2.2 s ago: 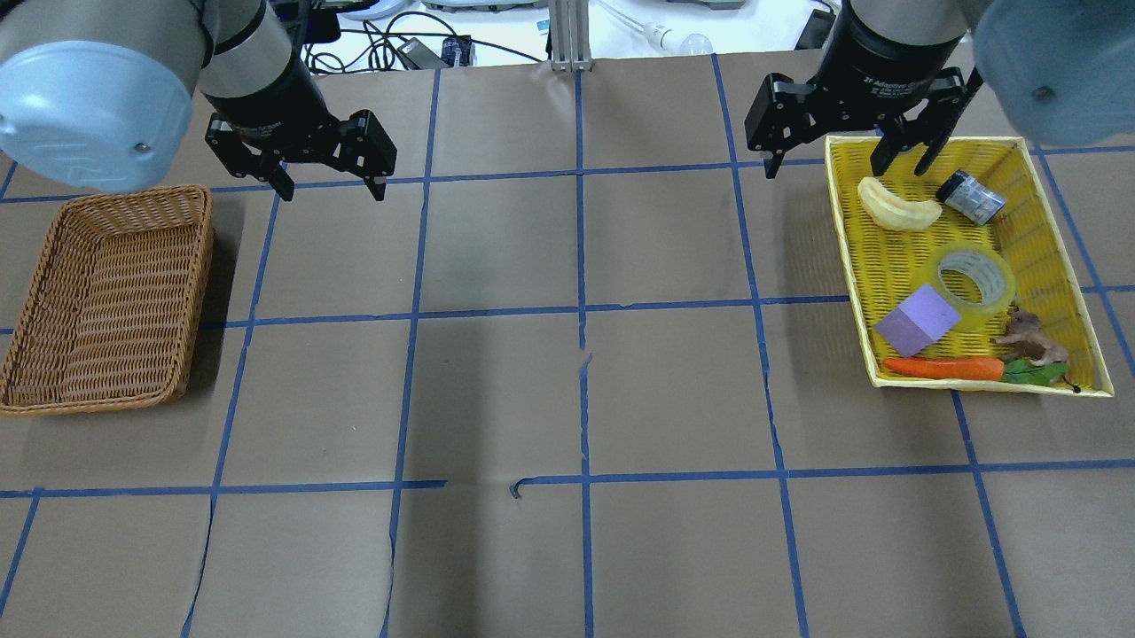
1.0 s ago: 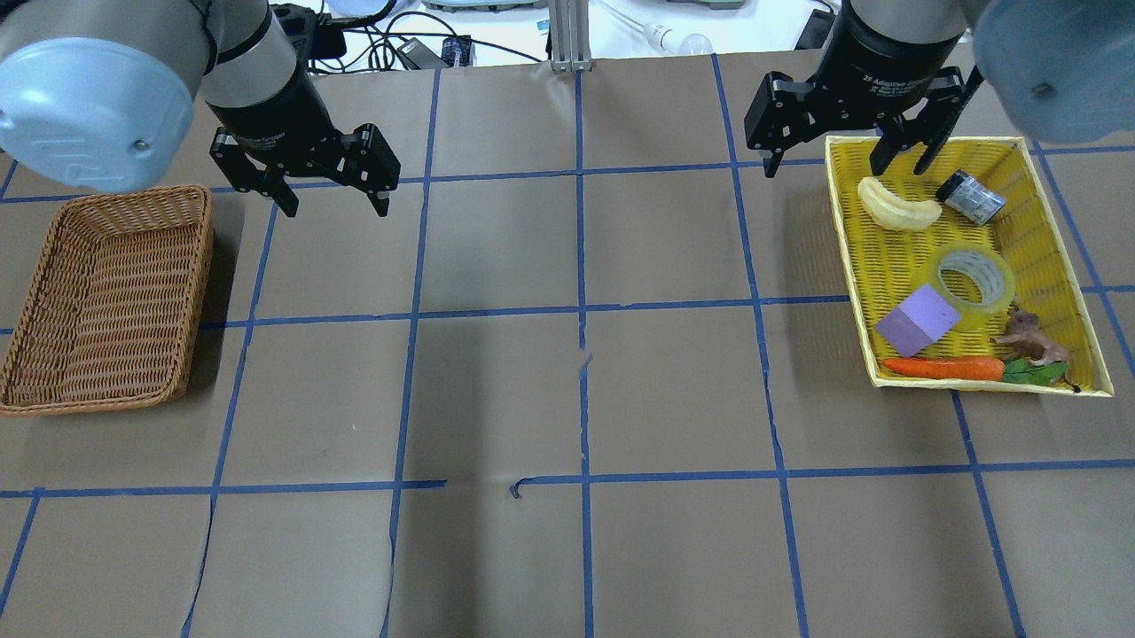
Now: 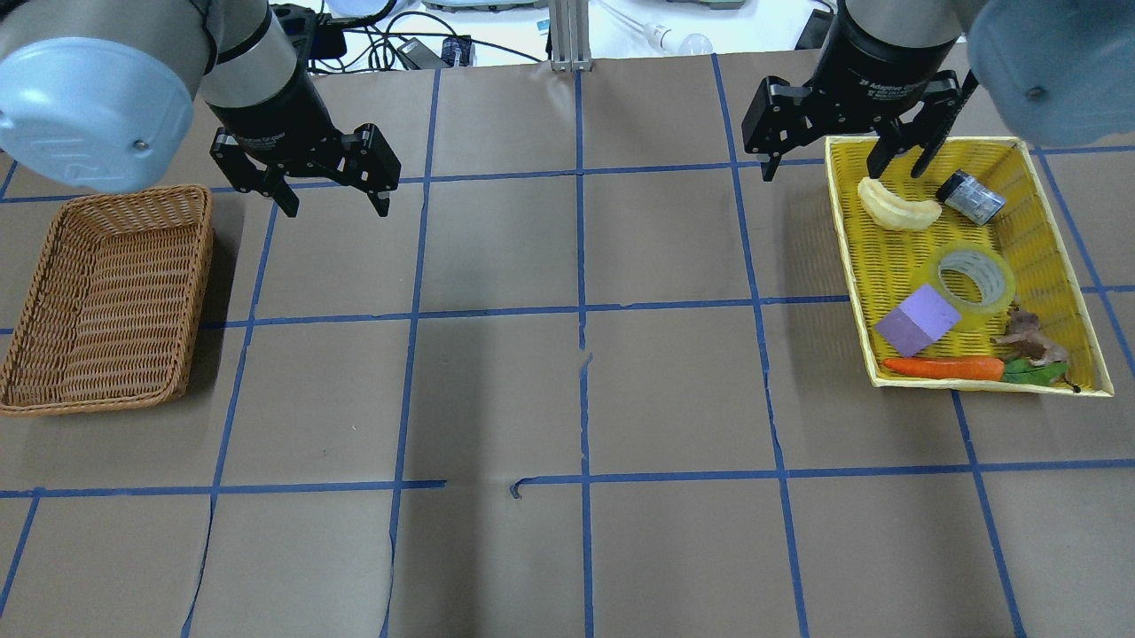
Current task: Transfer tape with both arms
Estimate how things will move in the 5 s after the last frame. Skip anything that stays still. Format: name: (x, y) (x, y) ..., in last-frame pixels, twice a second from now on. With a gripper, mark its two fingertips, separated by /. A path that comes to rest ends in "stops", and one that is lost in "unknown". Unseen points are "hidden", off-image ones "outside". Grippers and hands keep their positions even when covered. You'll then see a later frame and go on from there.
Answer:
yellow tape roll: (972, 282) (972, 282) (972, 282) (972, 282) (972, 282) (972, 282) (972, 282) (973, 280) (975, 274) (944, 210) (833, 165)
robot's right gripper: (770, 173)/(867, 172) (764, 172)/(860, 172) (759, 178)/(854, 177) (793, 169)/(889, 170) (867, 165)/(958, 161) (977, 207)/(1041, 186) (989, 258)/(1034, 227) (972, 280)/(1004, 256) (985, 270)/(995, 263) (982, 194)/(992, 186) (853, 149)/(865, 142)

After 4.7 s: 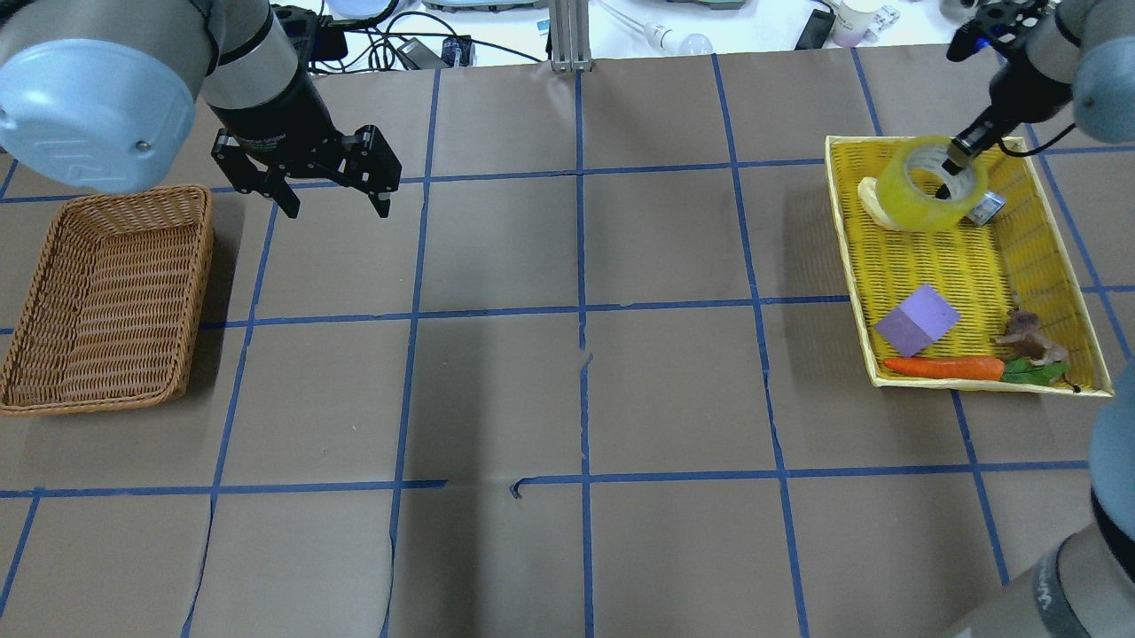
yellow tape roll: (931, 184) (788, 161) (660, 162) (618, 187) (576, 213) stops
robot's left gripper: (299, 211)/(382, 210) (299, 211)/(382, 210) (300, 211)/(383, 210) (300, 213)/(383, 212) (302, 222)/(384, 221) (305, 220)/(386, 218) (337, 190)/(415, 186) (471, 184)/(540, 180) (515, 193)/(576, 193) (513, 186)/(570, 188) (509, 200)/(564, 202)
robot's right gripper: (948, 168)/(960, 160) (807, 147)/(819, 140) (684, 152)/(696, 148) (609, 187)/(623, 186) (587, 208)/(613, 205) (577, 185)/(639, 178) (647, 167)/(726, 158) (723, 201)/(815, 198) (721, 195)/(813, 192) stops

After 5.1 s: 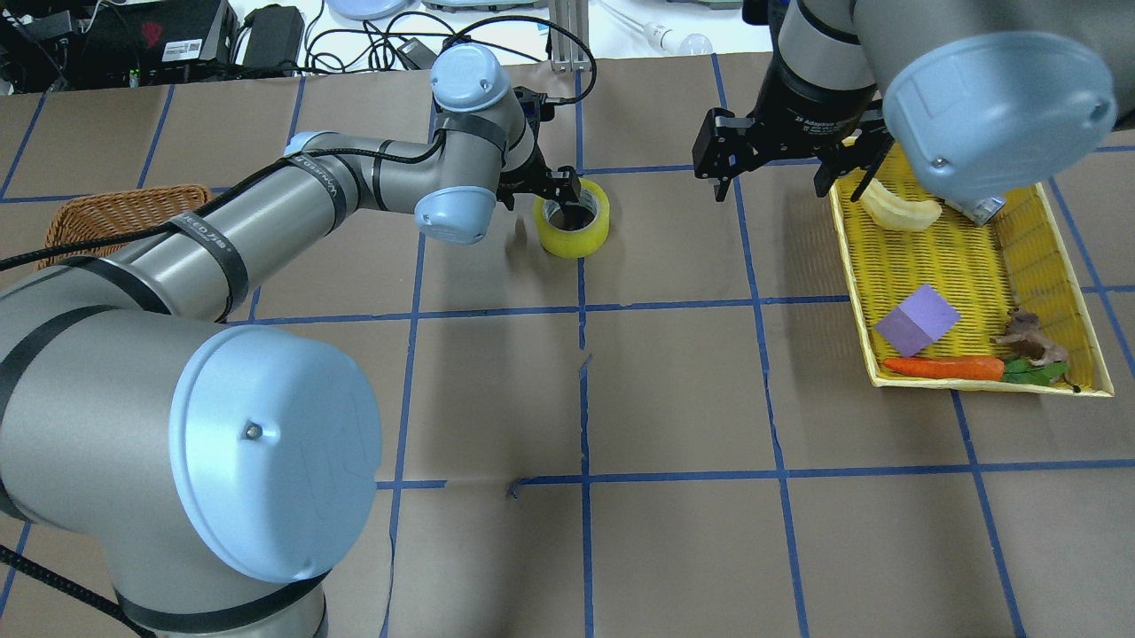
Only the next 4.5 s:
yellow tape roll: (571, 216) (510, 200) (449, 183) (346, 184) (207, 201) (114, 259) (119, 304) (126, 315) stops
robot's left gripper: (509, 202)/(563, 203) (525, 213)/(539, 213) (462, 195)/(476, 194) (305, 176)/(319, 175) (122, 201)/(136, 203) (74, 286)/(87, 287) (70, 292)/(98, 295) (65, 233)/(128, 239) (190, 192)/(260, 188) (268, 196)/(347, 190)

